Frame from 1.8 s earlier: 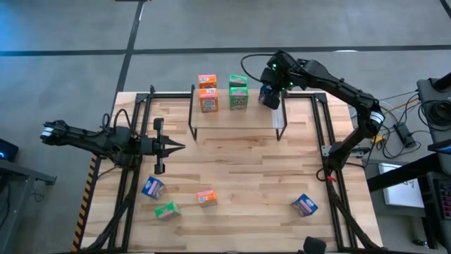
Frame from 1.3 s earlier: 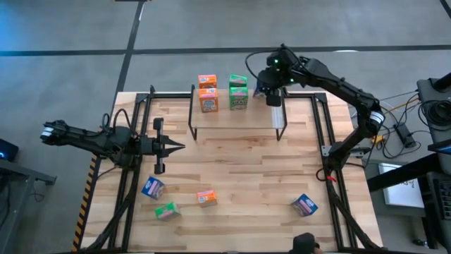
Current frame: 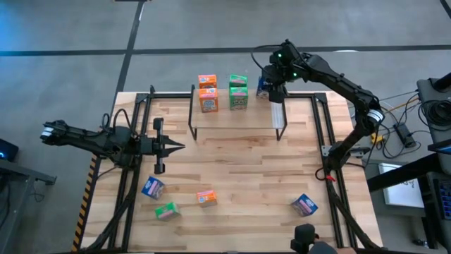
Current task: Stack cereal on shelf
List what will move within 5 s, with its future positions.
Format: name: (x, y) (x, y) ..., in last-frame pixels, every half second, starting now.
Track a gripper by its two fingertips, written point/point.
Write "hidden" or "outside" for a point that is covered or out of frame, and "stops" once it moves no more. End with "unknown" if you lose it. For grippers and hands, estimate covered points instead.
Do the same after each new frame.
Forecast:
robot's right gripper: (261, 89)/(261, 80) (261, 87)/(262, 79) (262, 87)/(262, 79) (263, 90)/(263, 83) (264, 90)/(264, 83) (262, 91)/(263, 84) (262, 91)/(263, 84) (262, 92)/(263, 83) (263, 88)/(265, 77) (258, 100)/(259, 94) (265, 113)/(265, 113)

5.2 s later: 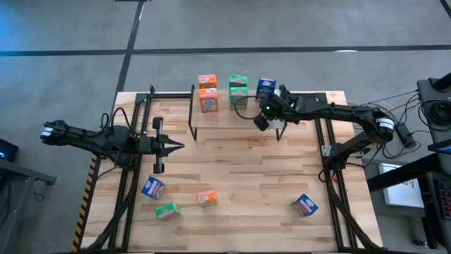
robot's left gripper: (184, 145)/(184, 145) (184, 145)/(184, 145) (184, 145)/(184, 145) (184, 145)/(184, 145) (184, 145)/(184, 145) (189, 145)/(189, 145) (201, 133)/(201, 133) (211, 135)/(211, 135) (211, 167)/(211, 167) (216, 190)/(216, 190) (211, 198)/(211, 198)
robot's right gripper: (264, 109)/(264, 109) (262, 103)/(263, 103) (263, 99)/(263, 98) (262, 101)/(262, 101) (256, 111)/(256, 110) (245, 116)/(246, 116) (242, 115)/(242, 115) (245, 110)/(246, 110) (244, 121)/(244, 121) (251, 140)/(251, 140) (258, 159)/(258, 159)

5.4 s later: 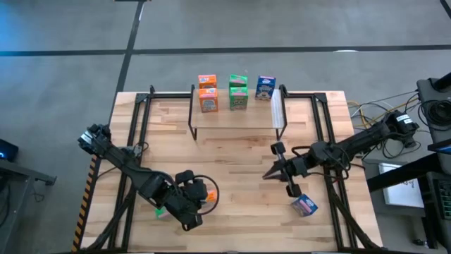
orange cereal box: (206, 198) (206, 198) (206, 198) (206, 198) (206, 198) (206, 198) (208, 200) (214, 183) (213, 141) (210, 118) (210, 117)
robot's left gripper: (205, 199)/(206, 202) (205, 193)/(209, 207) (205, 191)/(209, 205) (208, 192)/(211, 207) (205, 189)/(208, 204) (205, 194)/(206, 204) (206, 196)/(208, 204) (213, 181)/(212, 190) (211, 125)/(210, 134) (208, 110)/(208, 118) (208, 109)/(208, 118)

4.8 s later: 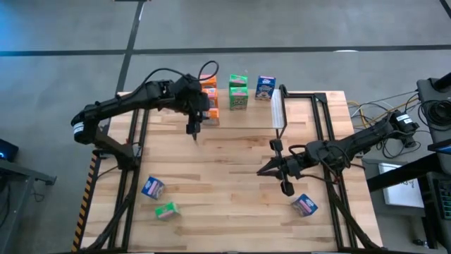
robot's left gripper: (208, 110)/(208, 118) (208, 108)/(208, 118) (208, 107)/(208, 118) (206, 99)/(206, 114) (202, 115)/(203, 126) (200, 120)/(201, 124) stops
robot's right gripper: (257, 174)/(257, 174) (257, 174)/(257, 174) (258, 173)/(258, 173) (257, 170)/(257, 170) (252, 153)/(252, 153) (252, 152)/(252, 152) (252, 152)/(252, 152) (243, 138)/(243, 138) (222, 128)/(222, 128) (214, 119)/(214, 119) (215, 116)/(215, 115)

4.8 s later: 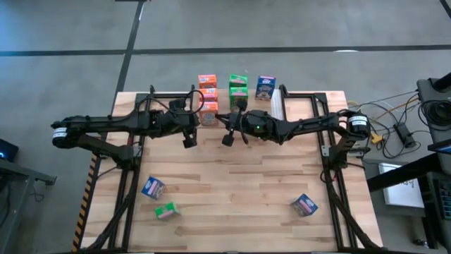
robot's left gripper: (199, 119)/(200, 122) (199, 119)/(200, 123) (203, 132)/(204, 136) (209, 164)/(208, 168) (208, 178)/(208, 182) (209, 177)/(208, 182) (209, 177)/(208, 181) (209, 169)/(208, 173) stops
robot's right gripper: (215, 115)/(215, 115) (215, 118)/(215, 118) (225, 135)/(225, 135) (241, 162)/(241, 162) (248, 182)/(248, 182) (270, 188)/(270, 188) (302, 192)/(302, 191) (303, 207)/(313, 199) (303, 214)/(314, 203) (304, 212)/(311, 204) (303, 209)/(308, 204)

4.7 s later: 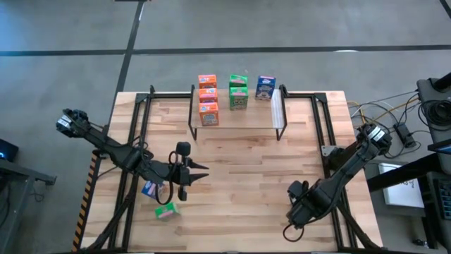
blue cereal box: (304, 205) (301, 203) (277, 186) (254, 165) (258, 143) (262, 120) (264, 105) stops
robot's right gripper: (303, 211)/(310, 204) (303, 209)/(308, 204) (279, 194)/(283, 188) (259, 165)/(261, 159) (271, 122)/(273, 116) (274, 110)/(275, 104) (270, 111)/(270, 105) (270, 111)/(270, 102) (270, 111)/(270, 102) (267, 107)/(267, 98) (265, 107)/(266, 98)

